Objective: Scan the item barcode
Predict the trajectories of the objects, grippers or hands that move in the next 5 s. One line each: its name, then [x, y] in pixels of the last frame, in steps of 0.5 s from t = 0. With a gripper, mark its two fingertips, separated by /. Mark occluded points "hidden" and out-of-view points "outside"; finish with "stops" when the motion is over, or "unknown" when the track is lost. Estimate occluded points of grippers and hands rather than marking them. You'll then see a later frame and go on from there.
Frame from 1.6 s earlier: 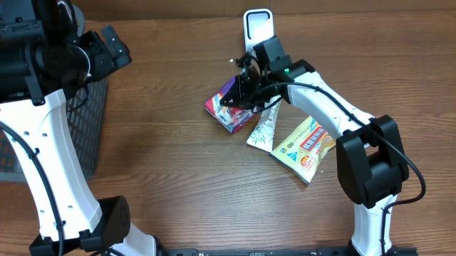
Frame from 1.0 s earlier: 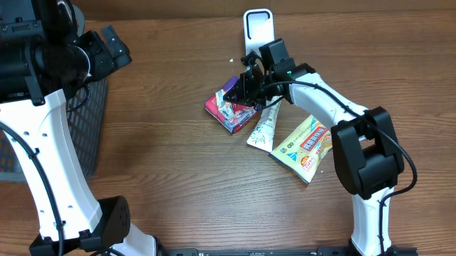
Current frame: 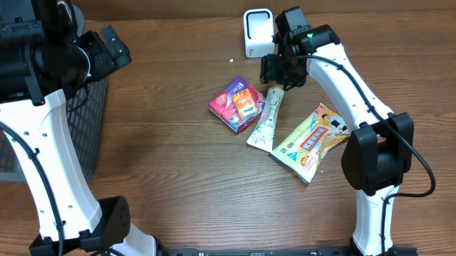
small orange tissue packet: [244, 103] [244, 103] [244, 104] [244, 104] [244, 104] [244, 104] [243, 103] [240, 100] [260, 67] [264, 56] [259, 59]
robot's right gripper: [261, 80]/[282, 82] [248, 103]/[265, 101] [249, 106]/[257, 105] [251, 106]/[262, 105] [248, 101]/[260, 100] [242, 101]/[252, 99] [247, 104]/[251, 103] [246, 98]/[246, 98] [270, 60]/[270, 60] [273, 55]/[273, 55] [262, 62]/[262, 62]

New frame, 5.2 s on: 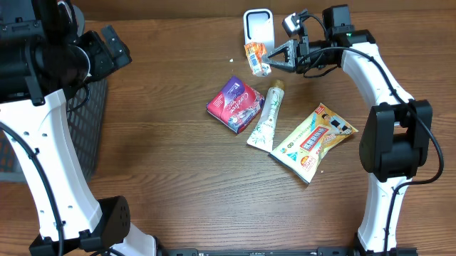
robot's right gripper: [262, 61]/[262, 61] [262, 60]/[262, 60] [262, 60]/[262, 60] [283, 44]/[283, 44] [271, 15]/[271, 15] [271, 20]/[271, 19] [267, 15]/[267, 15] [338, 11]/[338, 11] [439, 71]/[439, 71] outside outside

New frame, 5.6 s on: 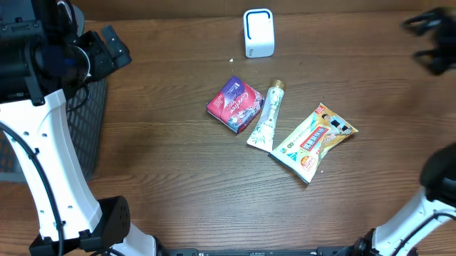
pink and purple Carefree pack: [235, 105] [235, 105] [235, 105] [235, 105] [235, 105] [235, 105] [229, 104] [220, 103] stops
robot's right gripper: [393, 29]/[408, 57] [330, 104]/[341, 109] [328, 133]/[336, 135] [326, 128]/[335, 131] [295, 93]/[303, 95] [267, 98]/[268, 98] [261, 106]/[261, 106] [235, 116]/[235, 116] [279, 86]/[279, 86] [276, 105]/[276, 105] [276, 114]/[276, 114]

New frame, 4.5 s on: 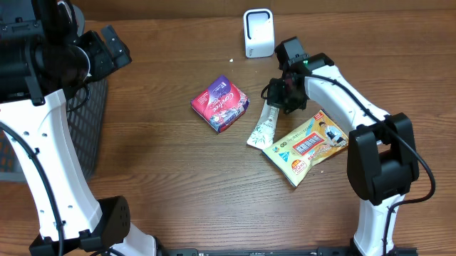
white tube with gold cap: [267, 119] [264, 118] [264, 118] [264, 118] [262, 118] [261, 117] [258, 117] [257, 116] [263, 116] [269, 116] [272, 115]
robot's right gripper: [276, 105]/[276, 105] [276, 114]/[276, 114] [277, 99]/[277, 99] [269, 110]/[269, 110] [270, 113]/[270, 113] [270, 102]/[270, 102] [267, 111]/[267, 111] [269, 119]/[269, 119] [255, 106]/[255, 106] [258, 116]/[258, 116] [263, 110]/[263, 110]

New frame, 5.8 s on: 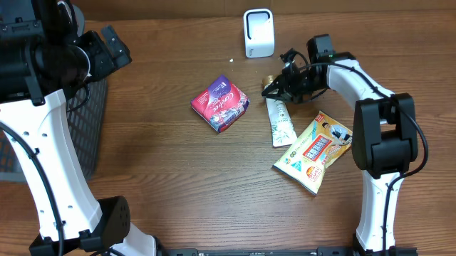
white tube with gold cap: [279, 114] [280, 114] [281, 113] [281, 113] [272, 113] [266, 112] [267, 112] [267, 111] [269, 103] [273, 64] [266, 28]
robot's right gripper: [263, 95]/[263, 95] [259, 105]/[259, 105] [264, 109]/[264, 109] [293, 92]/[293, 92] [282, 110]/[282, 110] [283, 115]/[294, 117] [256, 100]/[288, 102] [265, 107]/[279, 108] [272, 105]/[274, 106] [275, 48]/[276, 48] [271, 7]/[271, 7]

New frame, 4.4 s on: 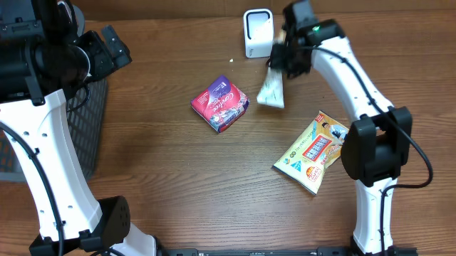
white tube with gold cap: [274, 73] [266, 28] [263, 28] [262, 27] [262, 27] [356, 44] [450, 61] hidden hidden hidden hidden
robot's right gripper: [277, 64]/[278, 65] [271, 13]/[272, 13] [263, 15]/[264, 15] [267, 21]/[267, 21] [267, 19]/[267, 19] outside outside outside outside outside [329, 70]/[354, 85]

